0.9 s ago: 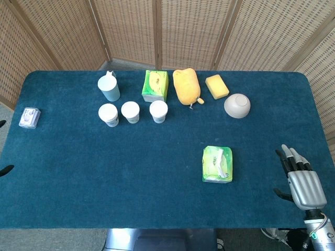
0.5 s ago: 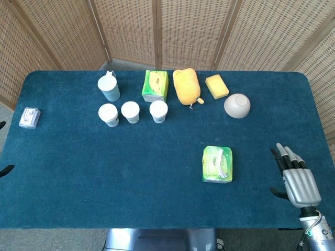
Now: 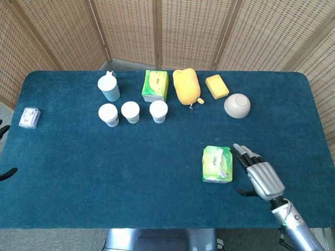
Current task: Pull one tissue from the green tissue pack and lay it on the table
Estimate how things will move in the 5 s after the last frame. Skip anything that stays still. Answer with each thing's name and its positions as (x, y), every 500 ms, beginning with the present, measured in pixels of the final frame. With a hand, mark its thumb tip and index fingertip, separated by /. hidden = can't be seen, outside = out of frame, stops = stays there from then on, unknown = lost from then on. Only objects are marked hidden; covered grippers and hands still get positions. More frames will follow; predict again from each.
white tissue: (221, 163) (221, 163) (221, 163) (222, 163) (222, 162) (219, 154) (213, 145) (186, 154) (158, 168) (156, 170) (155, 170)
left robot hand: (17, 169)/(9, 126) (14, 170)/(6, 128) (9, 170)/(0, 129) (11, 171)/(2, 129) (11, 171)/(3, 129) (10, 172)/(1, 129) (9, 172)/(0, 130) (10, 173)/(1, 131) stops
right robot hand: (237, 190)/(231, 150) (219, 185)/(206, 149) (218, 178)/(211, 157) (221, 175)/(219, 164) (222, 169)/(224, 165) (220, 153)/(226, 153) (213, 145)/(220, 145) (186, 157)/(191, 155) (157, 171)/(159, 168) (162, 177)/(139, 156) (191, 157)/(171, 127)

